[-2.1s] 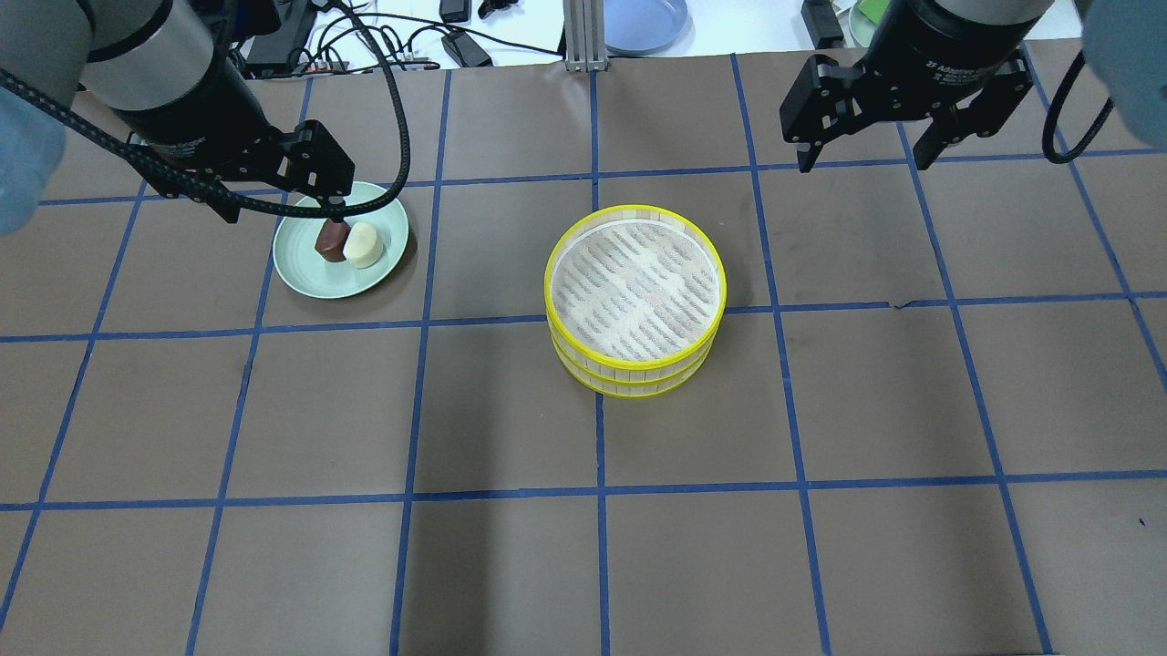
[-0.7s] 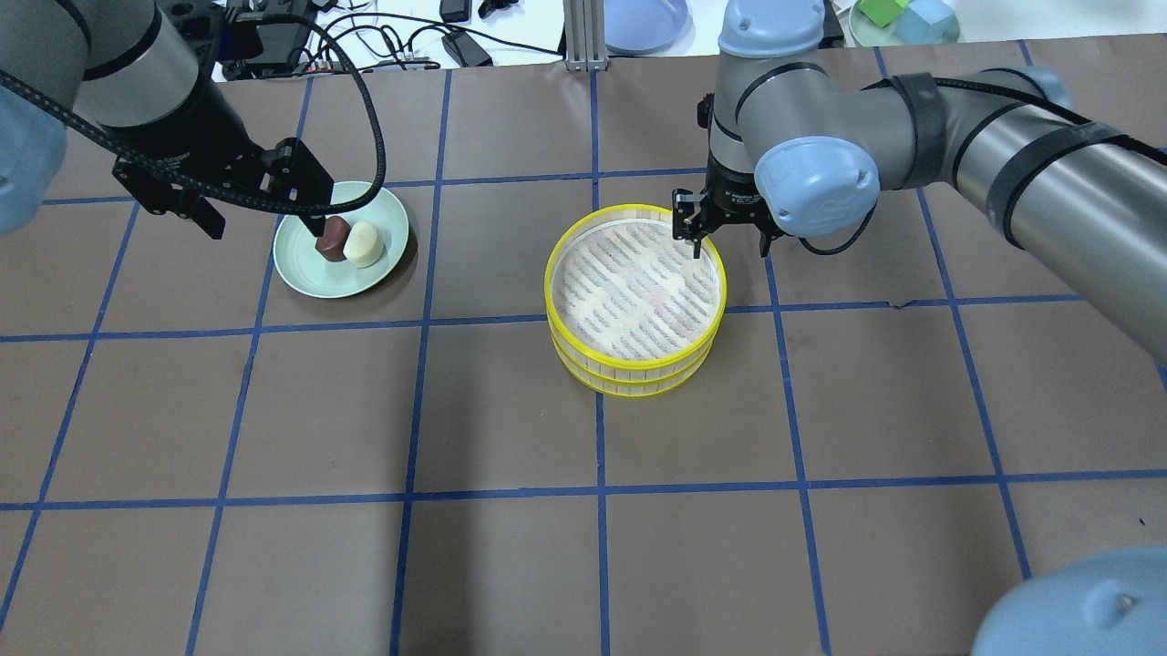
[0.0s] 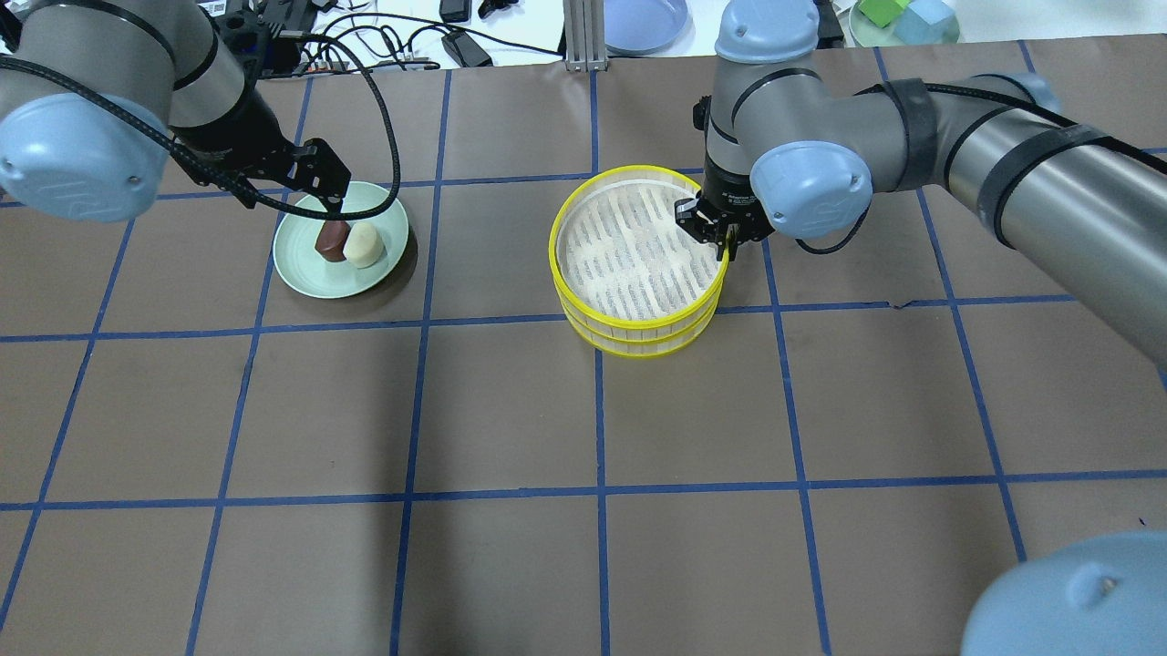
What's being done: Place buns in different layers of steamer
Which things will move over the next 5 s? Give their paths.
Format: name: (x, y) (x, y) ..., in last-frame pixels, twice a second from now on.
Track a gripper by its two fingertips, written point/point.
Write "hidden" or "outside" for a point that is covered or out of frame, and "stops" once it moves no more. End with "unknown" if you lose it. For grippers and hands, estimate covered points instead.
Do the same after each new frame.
yellow-rimmed steamer tray: (638, 253) (695, 235) (792, 223) (831, 235) (836, 253) (823, 263) (815, 259) (819, 255) (822, 261) (822, 270) (820, 276)
white bun: (363, 244) (363, 244) (363, 244) (363, 244) (362, 244) (357, 231) (381, 208) (456, 188) (566, 208) (623, 222) (674, 231)
robot's left gripper: (259, 204)/(337, 211) (299, 191)/(362, 207) (332, 205)/(376, 223) (347, 220)/(387, 236) (360, 229)/(376, 236) (360, 221)/(364, 222) (370, 189)/(373, 190) (452, 172)/(455, 171) (563, 186)/(566, 185) (622, 219)/(626, 218) (615, 230)/(658, 221)
robot's right gripper: (722, 253)/(730, 253) (768, 229)/(777, 229) (888, 215)/(895, 215) (920, 228)/(928, 228) (932, 241)/(939, 241) (917, 248)/(925, 248) (902, 245)/(909, 245) (908, 237)/(915, 236) (910, 240)/(918, 239) (910, 249)/(917, 248) (908, 255)/(915, 254)

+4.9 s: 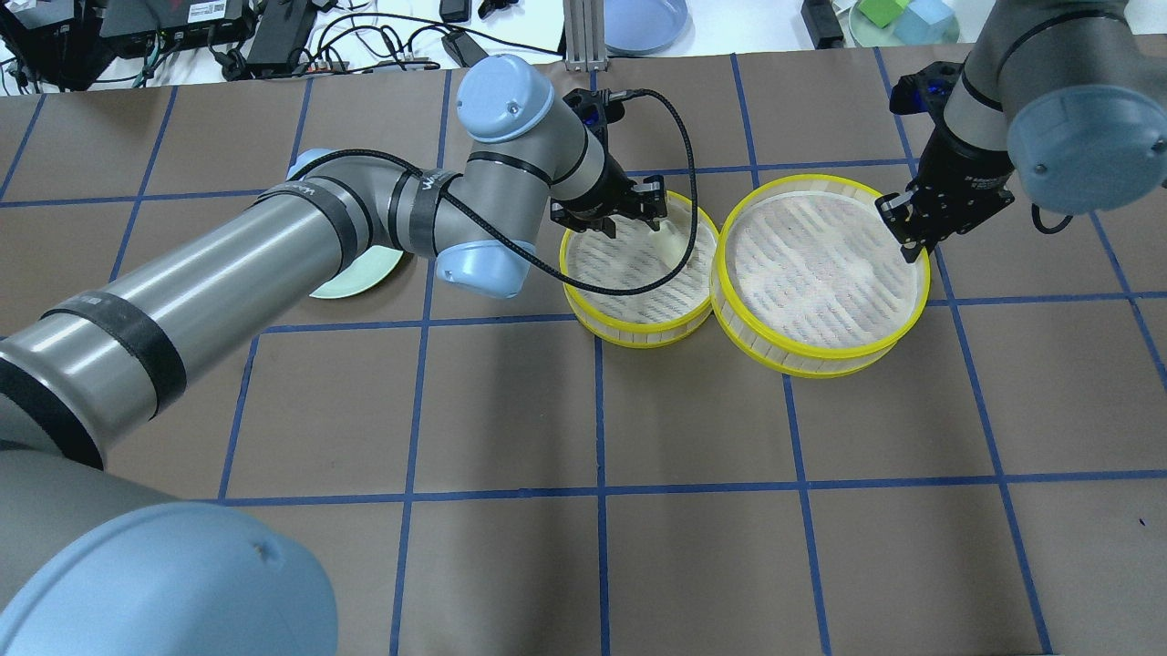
yellow-rimmed steamer tray: (821, 275) (804, 278) (711, 262) (669, 244) (656, 244) (644, 244) stops
white bun: (669, 230) (691, 239) hidden hidden hidden hidden hidden hidden hidden hidden hidden
brown bun: hidden hidden (332, 239) (332, 239) (332, 239) (332, 239) (331, 235) (321, 219) (344, 200) (403, 188) (485, 185)
robot's left gripper: (621, 230)/(653, 224) (565, 211)/(629, 203) (420, 187)/(484, 189) (305, 200)/(364, 212) (296, 221)/(352, 236) (310, 239)/(360, 252) (328, 244)/(351, 250) (325, 226)/(334, 228) (339, 207)/(346, 207) (404, 190)/(411, 189) (503, 190)/(510, 187)
robot's right gripper: (908, 254)/(916, 253) (903, 263)/(910, 262) (796, 247)/(803, 247) (759, 239)/(766, 239) (740, 248)/(746, 248) (728, 250)/(735, 251) (728, 249)/(734, 250) (726, 246)/(733, 246) (726, 252)/(735, 253) (722, 228)/(776, 233) (782, 180)/(887, 191)

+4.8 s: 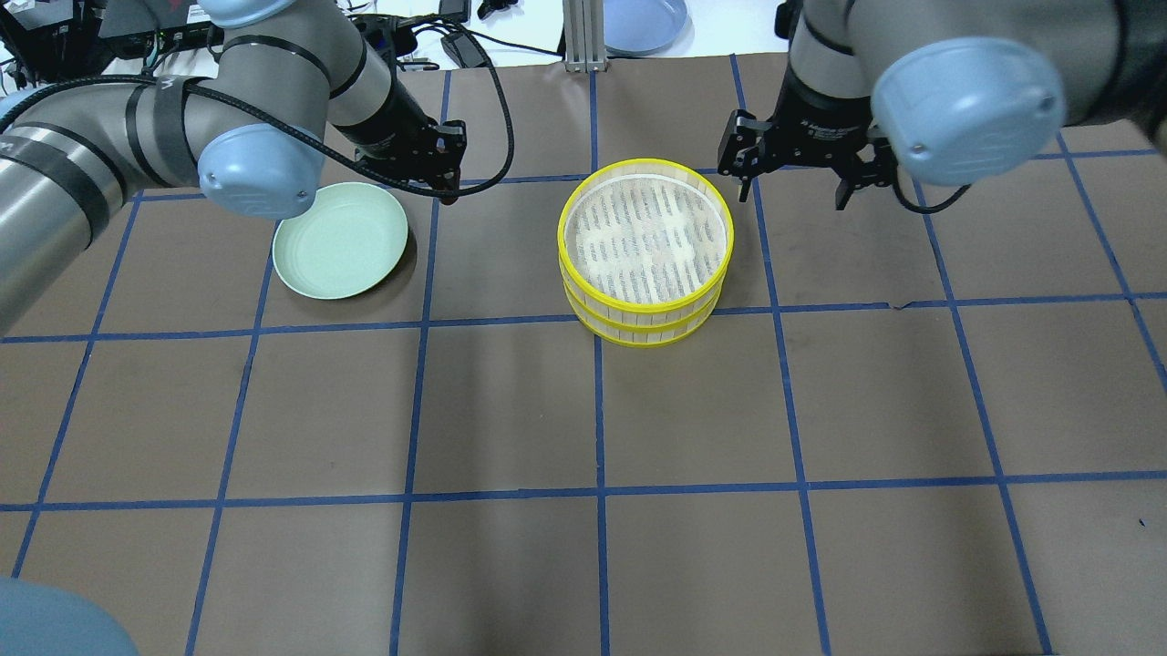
brown bun: (445, 184) (533, 186) (619, 188) (623, 200) (669, 249) (690, 253) stops
robot's left gripper: (449, 188)/(456, 186) (561, 191)/(568, 187) (623, 194)/(630, 190) (625, 211)/(668, 176) (618, 217)/(673, 169) (584, 210)/(644, 173) (438, 194)/(510, 188) (295, 212)/(384, 219) (250, 227)/(349, 231) stops
robot's right gripper: (750, 192)/(838, 201) (803, 187)/(916, 195) (807, 191)/(921, 195) (799, 147)/(911, 151) (800, 128)/(912, 132) (808, 131)/(918, 136) (839, 155)/(945, 164) (836, 157)/(940, 166) (813, 168)/(917, 177) (796, 174)/(900, 181) (797, 174)/(901, 180)

